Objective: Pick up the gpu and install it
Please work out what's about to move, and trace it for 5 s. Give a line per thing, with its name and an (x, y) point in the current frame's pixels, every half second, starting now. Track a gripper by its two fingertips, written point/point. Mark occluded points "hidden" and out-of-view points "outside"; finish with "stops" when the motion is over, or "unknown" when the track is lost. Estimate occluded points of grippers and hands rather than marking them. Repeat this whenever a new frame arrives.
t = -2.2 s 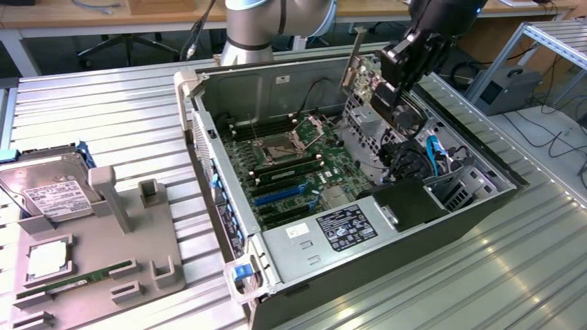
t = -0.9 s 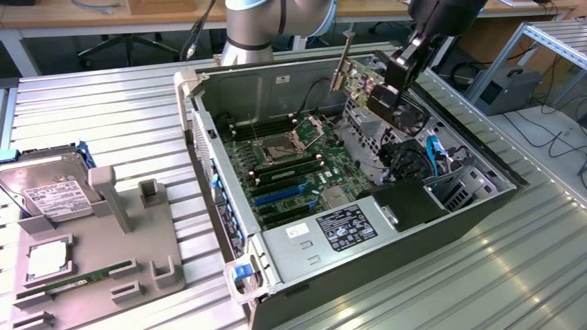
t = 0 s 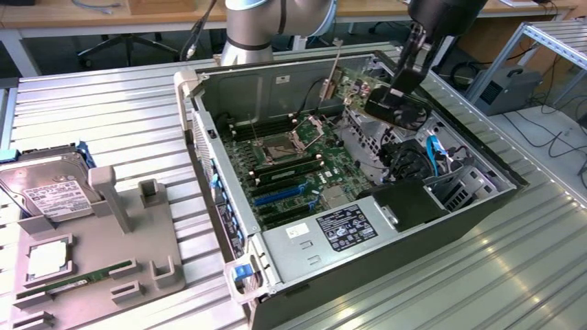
graphics card: (378, 97) (376, 98) (374, 99) (372, 100) (371, 102) (370, 104) (369, 106) (367, 108) (354, 115) (346, 122) (339, 129)
gripper: (392, 94)/(390, 101) (391, 95)/(390, 101) (390, 95)/(391, 102) (389, 95)/(391, 103) (388, 96)/(391, 104) (387, 97)/(392, 105) (386, 97)/(391, 105) (385, 99)/(391, 107) (374, 102)/(380, 110) (361, 109)/(367, 117) (354, 117)/(359, 125)

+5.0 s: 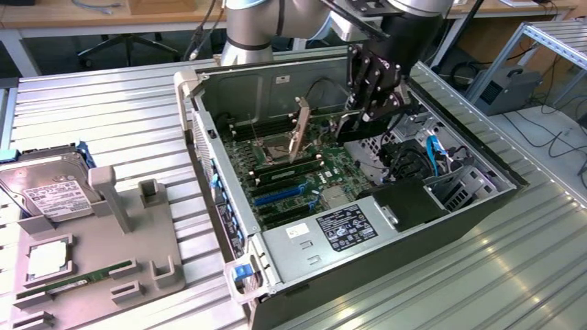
graphics card: (339, 129) (332, 136) (329, 142) (326, 146) (323, 149) (318, 152) (312, 155) (305, 158) (300, 162) (297, 165) (294, 169)
gripper: (354, 117)/(359, 125) (348, 123)/(353, 131) (344, 129)/(349, 137) (340, 136)/(344, 144) (338, 139)/(343, 146) (330, 141)/(334, 149) (324, 145)/(328, 153) (316, 150)/(320, 158) (314, 151)/(318, 159) (311, 156)/(316, 164) (307, 159)/(312, 167)

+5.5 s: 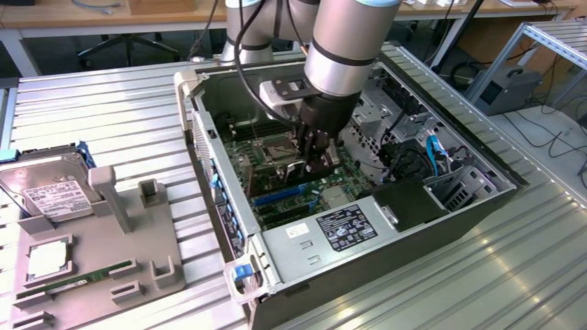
graphics card: (291, 172) (289, 175) (288, 177) (286, 180) (284, 181) stops
gripper: (302, 163)/(306, 171) (299, 165)/(303, 173) (296, 167)/(300, 175) (294, 170)/(298, 178) (291, 171)/(295, 179) stops

